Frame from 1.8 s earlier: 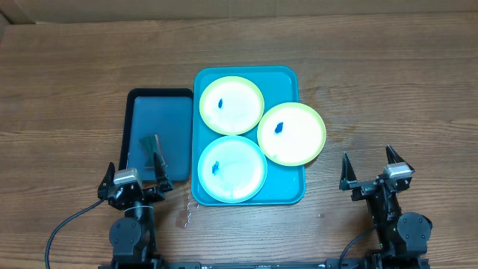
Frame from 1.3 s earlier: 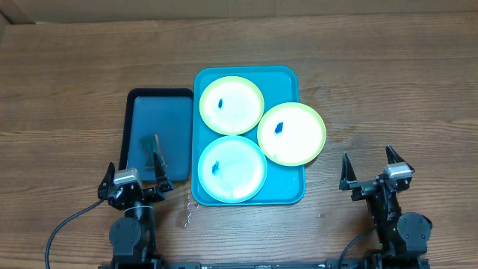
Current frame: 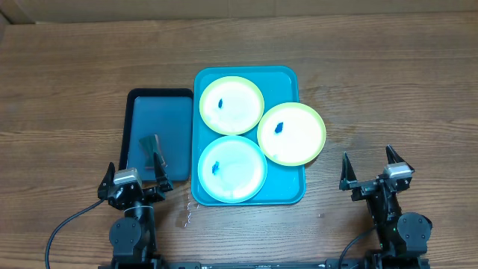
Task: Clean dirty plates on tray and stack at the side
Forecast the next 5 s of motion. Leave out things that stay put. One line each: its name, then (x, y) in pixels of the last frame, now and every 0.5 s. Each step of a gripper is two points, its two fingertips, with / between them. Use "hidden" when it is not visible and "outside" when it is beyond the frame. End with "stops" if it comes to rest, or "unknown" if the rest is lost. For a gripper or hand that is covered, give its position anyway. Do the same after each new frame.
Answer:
robot's left gripper: (114, 164)/(154, 154) (113, 164)/(154, 154) (113, 164)/(154, 154) (113, 164)/(154, 154) (120, 161)/(160, 155) (126, 159)/(166, 156) (92, 148)/(145, 145) (72, 109)/(132, 105) (116, 122)/(146, 120) (139, 136)/(148, 135) (130, 138)/(160, 133)
robot's right gripper: (345, 154)/(386, 147) (345, 154)/(386, 147) (345, 154)/(386, 147) (345, 154)/(386, 147) (344, 154)/(385, 147) (344, 154)/(384, 147) (367, 145)/(416, 136) (364, 113)/(411, 106) (337, 106)/(360, 108) (303, 153)/(315, 153) (268, 176)/(279, 175)

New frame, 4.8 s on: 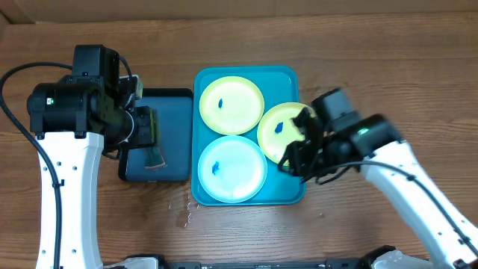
robot's left gripper: (130, 139)/(160, 134) (130, 137)/(160, 132) (132, 139)/(159, 134) (136, 144)/(159, 140) (137, 142)/(159, 138) (138, 142)/(157, 138) (132, 144)/(150, 139) (145, 150)/(156, 146) (147, 154)/(156, 151) stops
robot's right gripper: (278, 171)/(291, 171) (261, 174)/(273, 173) (261, 169)/(270, 169) (265, 167)/(271, 167) (266, 168)/(269, 169) stops

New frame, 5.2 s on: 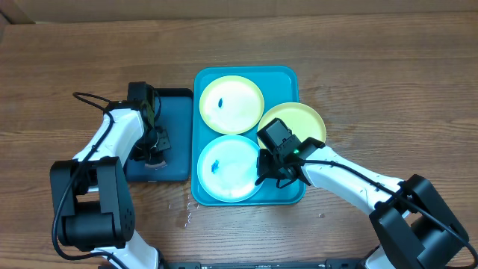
green scrub sponge: (154, 152) (155, 136) (159, 116) (169, 127) (178, 139) (178, 143) stops
robot's left gripper: (152, 154)/(155, 154) (158, 145)/(159, 145) (157, 118)/(157, 117) (172, 131)/(172, 131) (178, 140)/(178, 140) (173, 142)/(179, 143) (172, 141)/(178, 141) (175, 143)/(180, 143) stops

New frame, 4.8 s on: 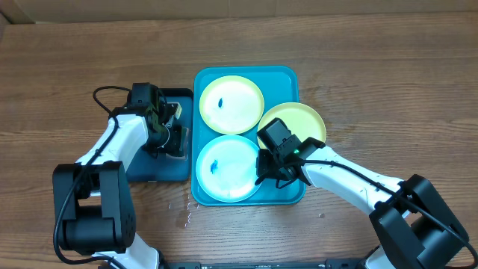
green scrub sponge: (178, 143) (178, 145) (173, 130) (173, 130) (168, 130) (163, 129) (161, 126) (161, 126) (186, 133) (203, 146) (209, 156)
robot's left gripper: (175, 145)/(180, 145) (177, 147)/(177, 147) (171, 132)/(171, 132) (170, 131)/(170, 131) (169, 132)/(169, 132) (159, 132)/(159, 132) (158, 128)/(158, 128) (157, 128)/(157, 128) (188, 135)/(188, 135) (210, 147)/(210, 147) (210, 157)/(210, 157)

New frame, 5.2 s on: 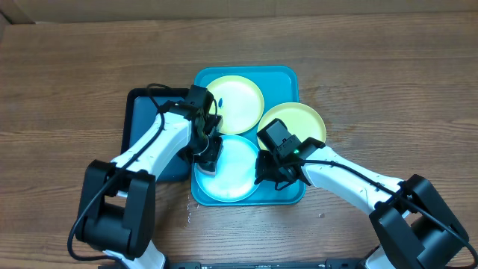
green scrub sponge: (209, 158) (217, 161) (225, 164) (222, 162) (210, 160) (216, 160) (229, 150) (210, 154) (211, 161) (217, 170) (223, 153)
robot's left gripper: (210, 160)/(210, 160) (212, 165)/(212, 165) (226, 175)/(226, 175) (218, 160)/(218, 160) (210, 165)/(210, 165) (220, 178)/(220, 178) (233, 151)/(233, 151) (211, 155)/(211, 155) (211, 167)/(211, 167) (216, 173)/(217, 173) (227, 141)/(228, 141)

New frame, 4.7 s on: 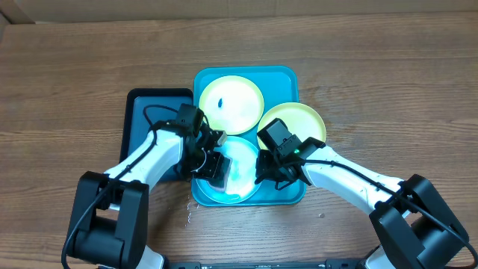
green scrub sponge: (220, 173) (226, 139) (220, 157) (216, 166) (218, 159) (211, 159) (213, 170) (230, 163) (224, 157) (216, 160) (225, 166)
robot's left gripper: (221, 175)/(221, 175) (223, 140)/(223, 140) (214, 166)/(214, 166) (225, 180)/(225, 180) (236, 160)/(236, 160) (210, 163)/(211, 163) (214, 174)/(215, 174) (234, 175)/(234, 175) (224, 155)/(224, 155) (212, 164)/(212, 164) (220, 171)/(220, 171)

